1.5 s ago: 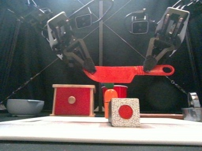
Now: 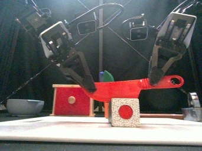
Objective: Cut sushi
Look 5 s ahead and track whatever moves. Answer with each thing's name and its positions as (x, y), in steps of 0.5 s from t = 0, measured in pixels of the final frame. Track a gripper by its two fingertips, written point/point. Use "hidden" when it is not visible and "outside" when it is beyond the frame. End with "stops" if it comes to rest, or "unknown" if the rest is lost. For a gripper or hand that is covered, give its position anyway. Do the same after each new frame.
red plastic knife: (129, 89) (129, 89) (129, 99) (129, 103) (129, 106) (132, 91) (133, 85) (132, 91) (134, 102) (136, 101) (135, 80)
robot's left gripper: (97, 89)/(97, 86) (97, 88)/(97, 86) (96, 100)/(96, 98) (95, 112)/(96, 112) (97, 108)/(98, 108) (101, 84)/(101, 81) (97, 76)/(97, 71) (94, 91)/(94, 88) (92, 107)/(92, 106) (91, 114)/(91, 113) (97, 79)/(97, 74)
robot's right gripper: (148, 81)/(147, 82) (148, 83)/(148, 84) (150, 93)/(150, 94) (153, 105)/(152, 106) (148, 102)/(148, 103) (149, 92)/(149, 93) (153, 80)/(153, 82) (152, 84)/(152, 85) (155, 100)/(154, 100) (157, 102)/(156, 103) (154, 73)/(154, 74)

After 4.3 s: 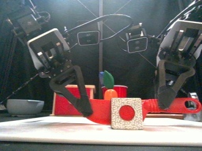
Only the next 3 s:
red plastic knife: (136, 109) (136, 88) (135, 80) (135, 84) (135, 83) (138, 83) (139, 109)
robot's left gripper: (91, 116)/(91, 117) (96, 90)/(96, 87) (95, 80)/(95, 74) (91, 88)/(90, 82) (90, 88)/(89, 82) (89, 90)/(88, 84) (86, 113)/(85, 112)
robot's right gripper: (157, 105)/(157, 106) (154, 80)/(154, 81) (159, 77)/(158, 78) (161, 82)/(161, 83) (165, 77)/(164, 79) (168, 76)/(167, 78) (171, 102)/(171, 103)

